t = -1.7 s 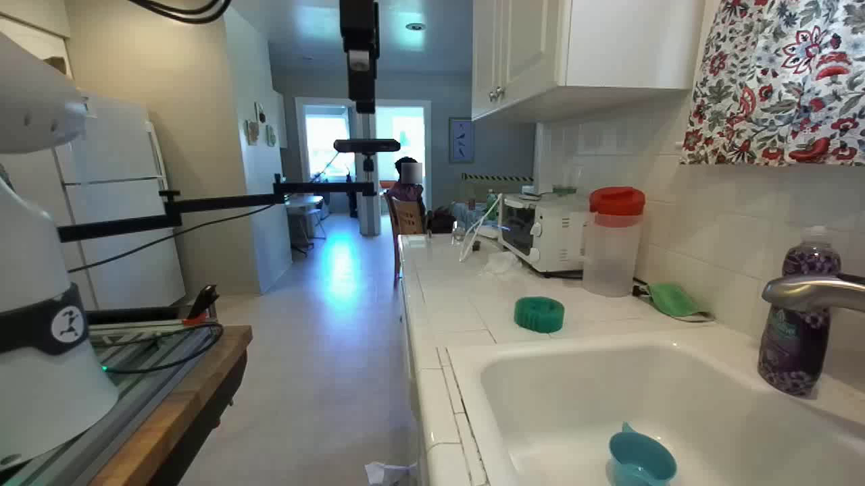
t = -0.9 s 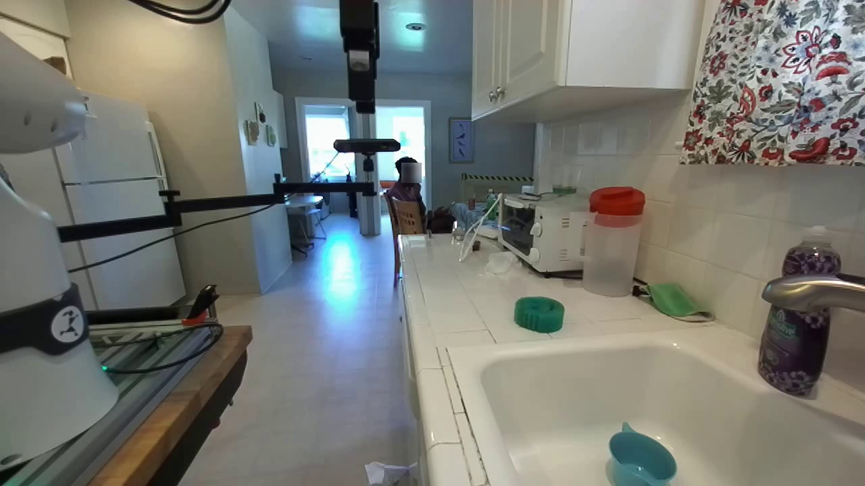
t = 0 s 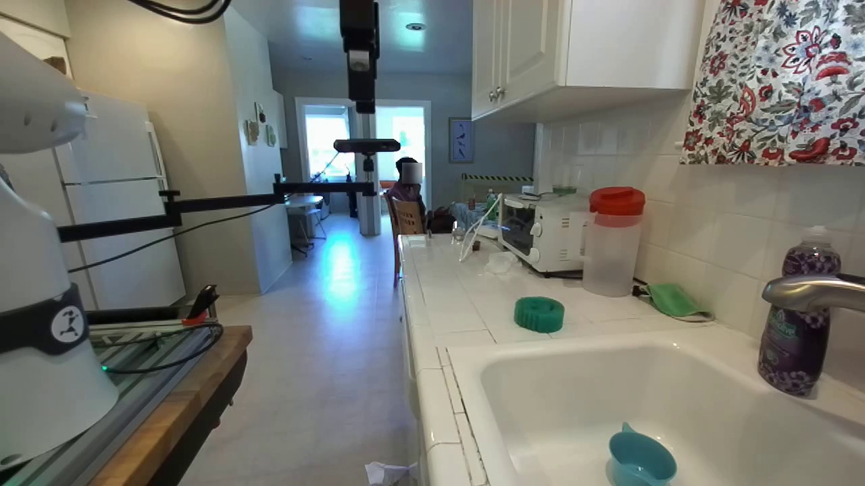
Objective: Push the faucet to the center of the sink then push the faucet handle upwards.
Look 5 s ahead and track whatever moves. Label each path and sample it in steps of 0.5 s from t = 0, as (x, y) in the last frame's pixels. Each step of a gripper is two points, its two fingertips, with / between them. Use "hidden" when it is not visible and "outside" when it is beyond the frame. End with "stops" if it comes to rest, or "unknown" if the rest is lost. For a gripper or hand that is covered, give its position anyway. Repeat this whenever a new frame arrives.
gripper: (364, 98)/(367, 112) (364, 98)/(367, 112) (364, 98)/(367, 112) (364, 98)/(367, 112) (431, 59)/(419, 83) outside/(531, 19) outside outside outside outside outside

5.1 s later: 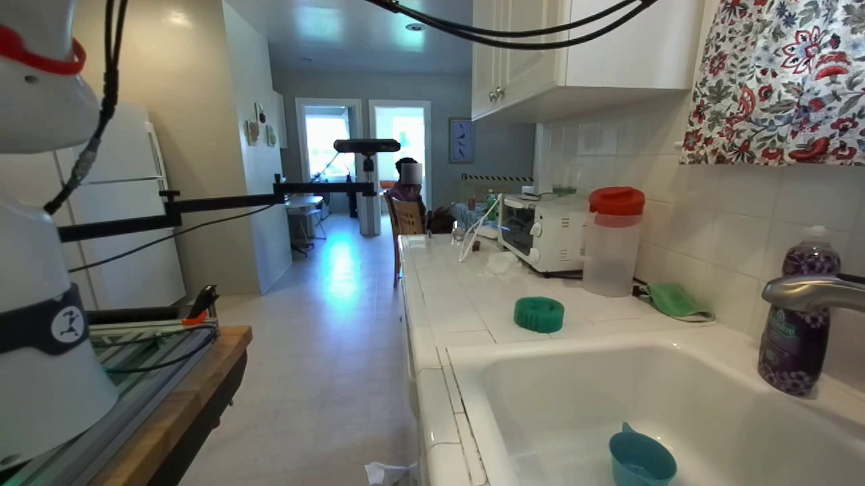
gripper: outside outside outside (853, 266)/(823, 225) (818, 292)/(794, 249) (808, 285)/(784, 244) (863, 275)/(835, 237) (852, 264)/(842, 251) (843, 260)/(843, 259) (803, 274)/(803, 273) (837, 282)/(837, 282)

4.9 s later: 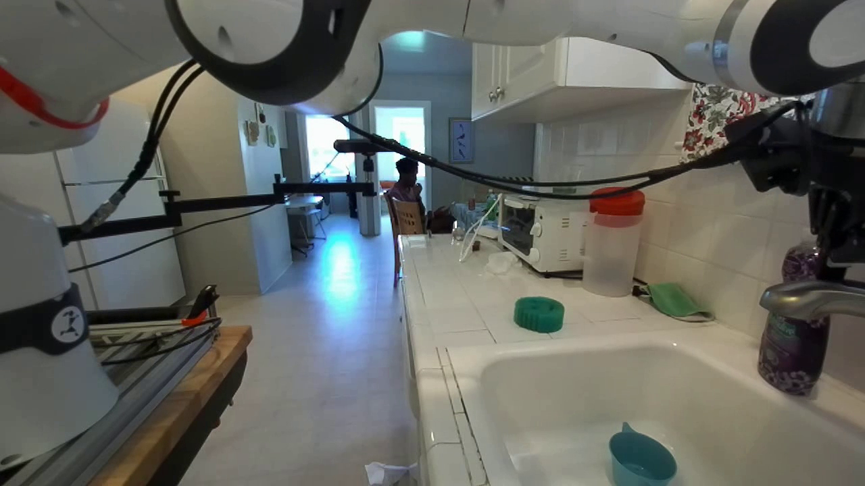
metal faucet spout: (814, 298) (828, 335) (841, 351) stops
gripper: (828, 280)/(828, 280) outside (801, 310)/(800, 309) outside outside outside outside outside outside outside outside

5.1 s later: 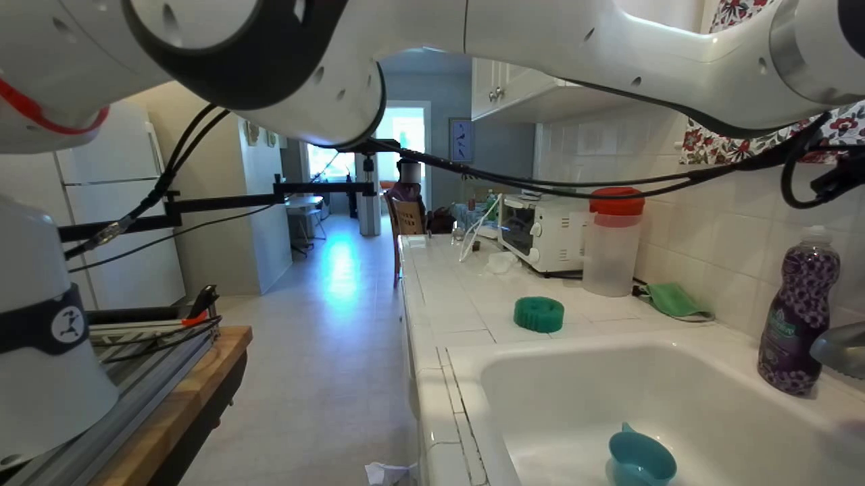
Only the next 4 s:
gripper: outside outside outside outside outside outside (828, 177)/(828, 176) (692, 202)/(692, 202) (617, 207)/(617, 207)

